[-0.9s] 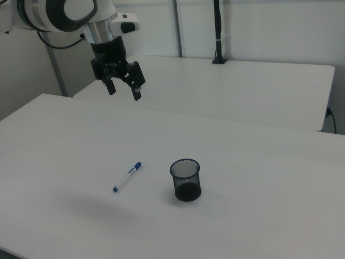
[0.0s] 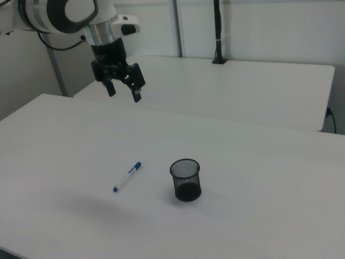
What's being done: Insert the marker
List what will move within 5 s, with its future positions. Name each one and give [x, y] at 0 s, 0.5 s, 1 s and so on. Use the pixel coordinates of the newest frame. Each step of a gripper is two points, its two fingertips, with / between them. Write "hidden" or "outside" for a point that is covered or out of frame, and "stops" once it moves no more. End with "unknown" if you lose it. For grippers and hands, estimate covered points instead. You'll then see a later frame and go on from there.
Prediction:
blue and white marker: [127, 177] [127, 177] [127, 177] [127, 177] [127, 177] [127, 177] [126, 176] [127, 173] [142, 156] [157, 139] [171, 127]
gripper: [138, 100]/[115, 95] [139, 106]/[114, 102] [142, 128]/[114, 127] [147, 145]/[124, 142] [147, 160]/[127, 156] [143, 167]/[125, 162] [140, 170]/[127, 166] [136, 169]/[133, 168] [144, 146]/[141, 145] [164, 115]/[160, 113] [185, 115]/[181, 114]

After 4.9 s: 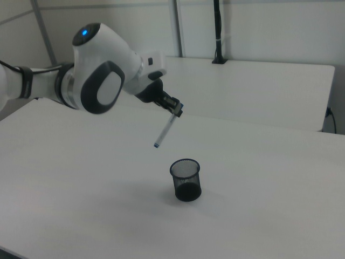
blue and white marker: [169, 125] [180, 136] [190, 146] [191, 153] [189, 165] [188, 174] stops
gripper: [180, 113]/[177, 112] [194, 125]/[190, 123] [199, 133]/[195, 131] [200, 140]/[196, 139] [204, 145]/[196, 142] [209, 137]/[191, 131] [208, 120]/[187, 112] [191, 106]/[172, 97] [152, 102]/[136, 91] [131, 107]/[114, 97] [135, 110]/[115, 103]

